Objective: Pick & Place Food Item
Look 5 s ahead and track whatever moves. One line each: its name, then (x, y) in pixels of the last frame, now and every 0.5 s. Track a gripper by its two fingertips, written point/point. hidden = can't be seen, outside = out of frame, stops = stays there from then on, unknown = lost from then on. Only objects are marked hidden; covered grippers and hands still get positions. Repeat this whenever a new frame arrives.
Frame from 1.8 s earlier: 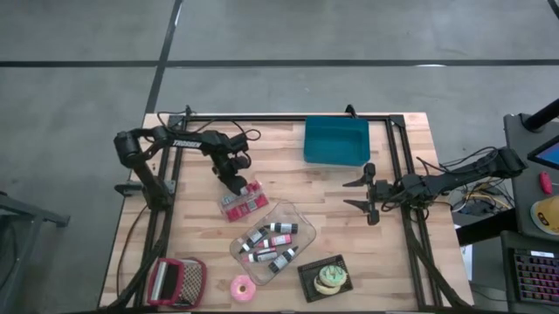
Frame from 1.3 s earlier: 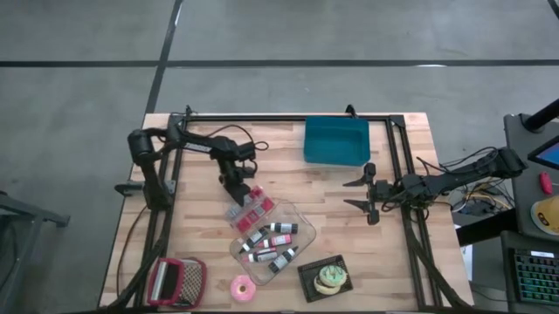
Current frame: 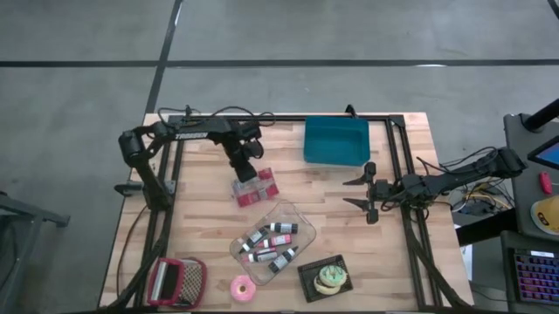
red snack packet: (255, 188) (256, 184) (259, 168) (262, 170) stops
robot's left gripper: (246, 177)/(246, 177) (249, 174)/(249, 174) (256, 166)/(256, 166) (265, 155)/(265, 155) (264, 152)/(264, 152) (267, 153)/(267, 155) (265, 140)/(266, 150) (248, 139)/(250, 152) (246, 142)/(248, 155) stops
robot's right gripper: (343, 198)/(343, 185) (343, 198)/(343, 185) (343, 198)/(343, 185) (343, 198)/(343, 185) (341, 200)/(341, 187) (341, 198)/(341, 185) (323, 190)/(324, 177) (289, 172)/(294, 160) (265, 173)/(272, 166) (276, 172)/(286, 166) (281, 175)/(291, 171)

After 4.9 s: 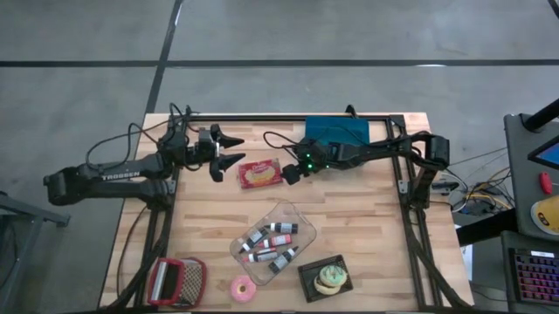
teal plastic bin: (336, 140) (337, 140) (340, 140) (344, 140) (355, 146) stops
robot's left gripper: (245, 142)/(246, 155) (245, 142)/(246, 155) (244, 144)/(244, 158) (244, 145)/(243, 158) (243, 144)/(242, 158) (243, 144)/(242, 158) (243, 144)/(242, 158) (244, 150)/(247, 161) (237, 156)/(244, 165) (236, 160)/(243, 170) (233, 158)/(240, 167)
robot's right gripper: (280, 176)/(290, 171) (273, 179)/(283, 174) (277, 173)/(288, 167) (276, 172)/(286, 167) (271, 171)/(281, 166) (270, 175)/(279, 170) (263, 176)/(269, 172) (267, 174)/(270, 168) (262, 157)/(264, 148) (279, 161)/(276, 149) (294, 174)/(291, 161)

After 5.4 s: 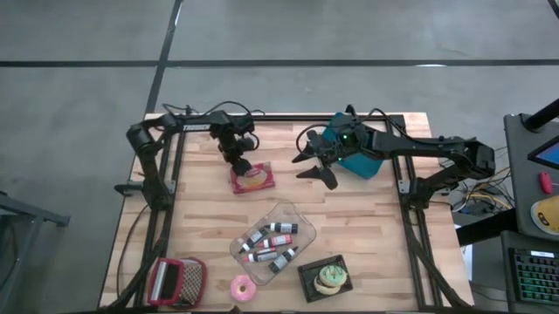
red snack packet: (252, 178) (254, 179) (254, 180) (258, 182) (265, 185) (269, 186) (270, 185) (271, 185) (273, 182) (278, 175) (290, 163)
robot's left gripper: (237, 168)/(242, 176) (242, 174)/(247, 180) (238, 168)/(243, 175) (243, 182)/(247, 186) (250, 184)/(256, 188) (255, 183)/(259, 186) (259, 182)/(259, 182) (258, 184)/(258, 184) (260, 178)/(260, 178) (266, 171)/(266, 171) (272, 167)/(272, 167)
robot's right gripper: (297, 176)/(293, 163) (297, 175)/(293, 162) (297, 175)/(293, 162) (296, 173)/(292, 159) (296, 168)/(293, 155) (296, 167)/(293, 154) (296, 167)/(293, 154) (296, 166)/(293, 153) (296, 166)/(293, 152) (295, 162)/(292, 148) (326, 162)/(325, 146)

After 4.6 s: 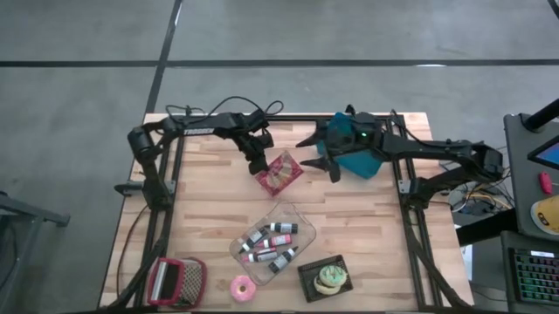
red snack packet: (279, 174) (293, 160) (310, 147) (331, 137) (342, 127) (341, 130) (335, 140) (330, 151) (328, 159) stops
teal plastic bin: (355, 146) (355, 146) (355, 146) (355, 146) (355, 146) (352, 148) (347, 151) (342, 156) (337, 163) stops
robot's left gripper: (267, 170)/(267, 170) (274, 164)/(274, 164) (295, 145)/(295, 145) (319, 134)/(319, 134) (328, 130)/(328, 130) (333, 124)/(333, 124) (325, 135)/(325, 135) (316, 152)/(316, 152) (316, 157)/(316, 157) stops
robot's right gripper: (299, 161)/(296, 146) (332, 162)/(331, 146) (345, 167)/(345, 152) (352, 170)/(352, 155) (357, 173)/(357, 158) (358, 173)/(358, 158) (358, 172)/(359, 157) (362, 169)/(363, 153) (357, 168)/(358, 153) stops

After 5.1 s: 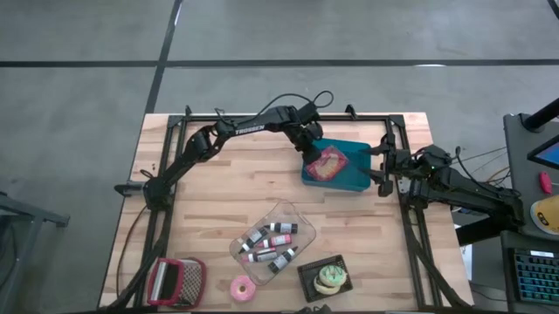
robot's left gripper: (314, 156)/(316, 160) (314, 151)/(317, 159) (321, 144)/(322, 154) (300, 137)/(301, 151) (249, 152)/(252, 165) (241, 175)/(244, 189) (235, 210)/(233, 224) (231, 243)/(226, 258) (233, 263)/(231, 277) (233, 278)/(235, 291) (236, 273)/(242, 284)
robot's right gripper: (357, 167)/(358, 152) (357, 167)/(358, 152) (354, 168)/(355, 153) (354, 168)/(355, 154) (354, 167)/(355, 152) (346, 178)/(344, 163) (342, 184)/(341, 169) (339, 190)/(339, 174) (336, 194)/(337, 178) (337, 196)/(337, 180) (337, 198)/(337, 182)

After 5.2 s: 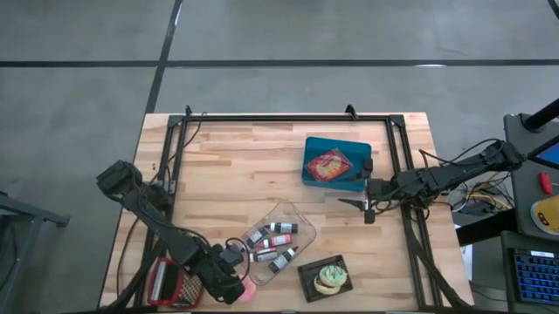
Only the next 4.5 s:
pink donut: (243, 288) (243, 289) (244, 290) (241, 291) (239, 293) (238, 292) hidden hidden hidden (208, 249)
robot's left gripper: (236, 272)/(242, 285) (240, 272)/(248, 286) (237, 279)/(246, 292) (232, 277)/(239, 291) (232, 275)/(239, 289) (235, 281)/(235, 282) (227, 274)/(227, 274) (226, 273)/(226, 273) (221, 265)/(221, 265) (209, 248)/(209, 248)

